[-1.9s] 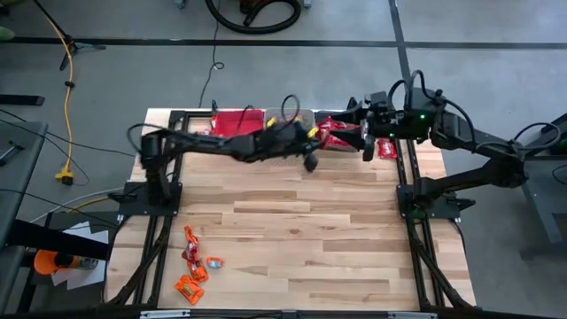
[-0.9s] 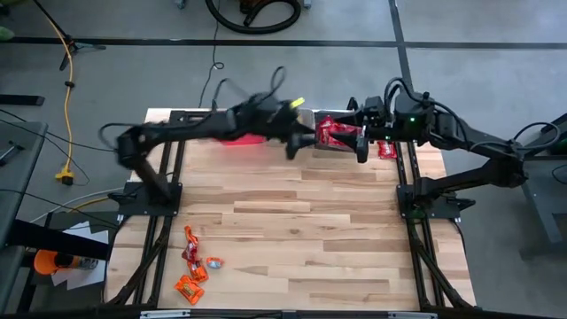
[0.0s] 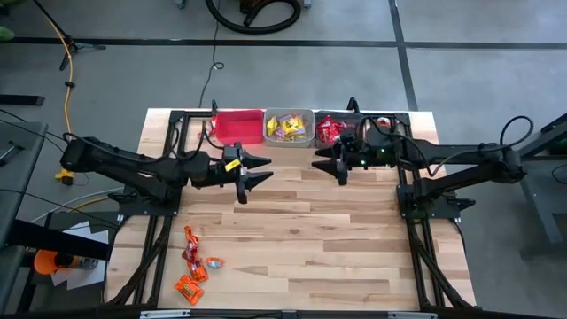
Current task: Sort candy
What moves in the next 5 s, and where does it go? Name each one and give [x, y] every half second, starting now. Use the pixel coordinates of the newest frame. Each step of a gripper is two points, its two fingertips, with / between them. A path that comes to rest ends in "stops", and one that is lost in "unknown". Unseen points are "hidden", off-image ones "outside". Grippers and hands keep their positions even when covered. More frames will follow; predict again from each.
red wrapped candy: hidden [386, 148] [386, 148] [386, 149] [382, 134] [379, 116] [337, 157] [320, 170] [327, 110] [335, 128] hidden
robot's right gripper: [312, 164]/[314, 154] [364, 131]/[378, 129] [384, 145]/[398, 148] [380, 149]/[392, 154] [384, 153]/[385, 153] [382, 122]/[382, 122] [335, 153]/[335, 153] [319, 180]/[319, 180] [328, 117]/[328, 117] [334, 122]/[341, 118] [319, 143]/[323, 135]

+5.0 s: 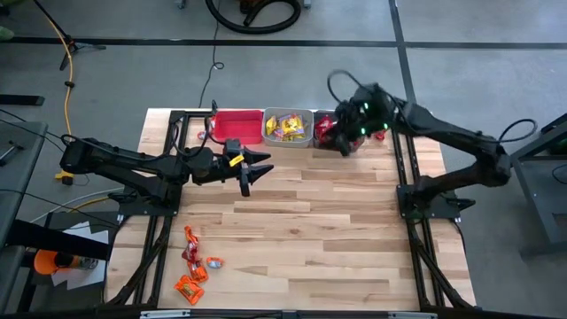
red wrapped candy: [190, 252] [190, 252] [190, 252] [190, 252] [190, 252] hidden hidden hidden [287, 170] stops
robot's left gripper: [271, 157]/[273, 166] [273, 165]/[274, 176] [273, 164]/[274, 175] [243, 200]/[246, 210] [186, 247]/[195, 254] [188, 245]/[196, 251] [210, 240]/[211, 240] [263, 158]/[263, 158] [284, 170]/[284, 170] [285, 166]/[285, 166] [285, 164]/[285, 165]
robot's right gripper: [319, 143]/[323, 135] [300, 189]/[300, 173] [324, 218]/[326, 207] [313, 198]/[317, 184] [313, 176]/[317, 163] [315, 173]/[320, 160] [313, 174]/[317, 161] [304, 182]/[303, 168] [301, 179]/[301, 165] [291, 179]/[292, 164] [286, 174]/[286, 168]

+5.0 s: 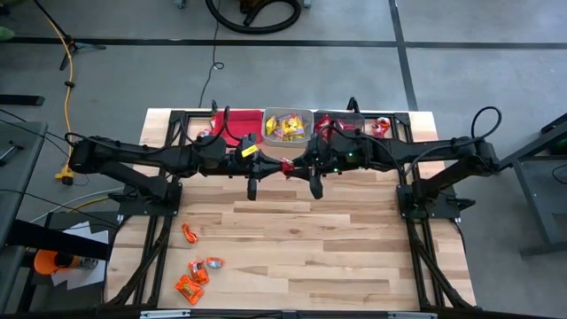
red wrapped candy: [287, 167] [294, 165] [323, 145] [345, 115] [337, 122] stops
robot's left gripper: [285, 164]/[285, 165] [276, 157]/[277, 165] [257, 157]/[260, 167] [259, 156]/[262, 166] [259, 153]/[262, 163] [259, 151]/[262, 162] [258, 148]/[261, 158] [258, 148]/[261, 158] [257, 146]/[261, 155] [256, 142]/[260, 150] [255, 140]/[260, 148]
robot's right gripper: [286, 174]/[286, 168] [291, 171]/[291, 170] [320, 150]/[320, 149] [343, 116]/[346, 116] [333, 118]/[344, 115] [318, 151]/[321, 141] [334, 115]/[347, 112] [369, 109]/[382, 115] [370, 120]/[383, 126] [375, 126]/[384, 133] [377, 128]/[384, 134]

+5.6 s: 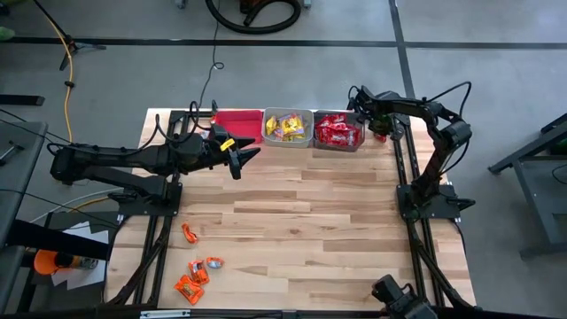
red wrapped candy: [379, 133] [380, 120] [371, 100] [359, 119] [346, 137] [339, 140] [336, 132] stops
robot's left gripper: [255, 140]/[260, 148] [256, 142]/[260, 150] [260, 152]/[262, 162] [260, 150]/[262, 160] [259, 146]/[262, 155] [258, 144]/[261, 153] [258, 143]/[261, 153] [258, 144]/[261, 153] [258, 145]/[261, 154] [258, 145]/[261, 154] [237, 212]/[237, 224]
robot's right gripper: [380, 133]/[382, 134] [382, 120]/[382, 120] [374, 105]/[374, 105] [362, 121]/[362, 121] [346, 143]/[346, 143] [342, 133]/[342, 133] [352, 123]/[353, 123] [343, 121]/[354, 119] [324, 158]/[323, 149] [312, 177]/[312, 162] [312, 171]/[313, 156]

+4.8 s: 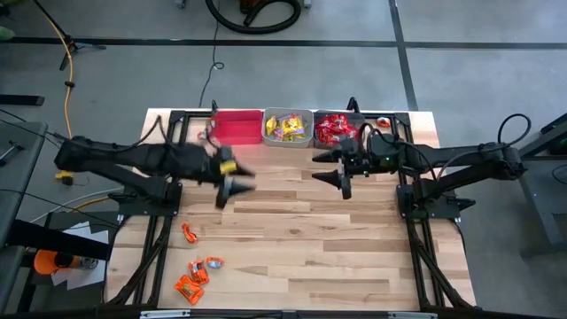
orange wrapped candy: [189, 233] hidden hidden hidden hidden hidden [210, 247] [211, 248] stops
robot's left gripper: [256, 174]/[256, 185] [202, 229]/[202, 242] [197, 233]/[193, 244] [197, 239]/[195, 243] [195, 238]/[194, 241] [210, 236]/[210, 236] [220, 220]/[220, 221] [206, 233]/[202, 244] [210, 236]/[205, 246] [212, 243]/[208, 249] [209, 243]/[207, 248]

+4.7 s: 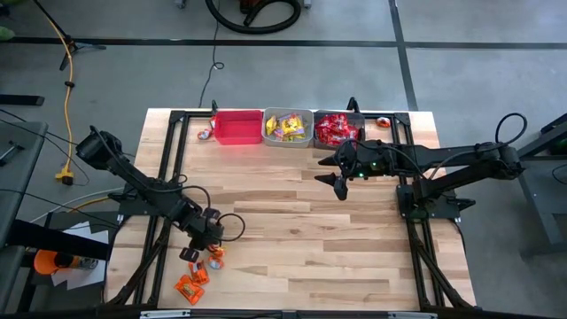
orange wrapped candy: [214, 250] [214, 245] [230, 216] [251, 179] [252, 155] [240, 139] [234, 129] stops
robot's left gripper: [210, 243]/[207, 248] [208, 245]/[208, 246] [235, 217]/[235, 217] [249, 165]/[249, 165] [247, 132]/[247, 132] [230, 121]/[230, 121] [228, 121]/[233, 123] [249, 154]/[252, 159] [253, 170]/[255, 179] [253, 170]/[255, 179] [247, 176]/[248, 185]
robot's right gripper: [315, 178]/[318, 164] [315, 178]/[319, 164] [315, 177]/[318, 164] [309, 173]/[311, 158] [309, 168]/[312, 154] [309, 165]/[313, 152] [309, 166]/[313, 152] [309, 166]/[313, 152] [310, 159]/[315, 146] [372, 85]/[386, 87] [378, 115]/[387, 126]

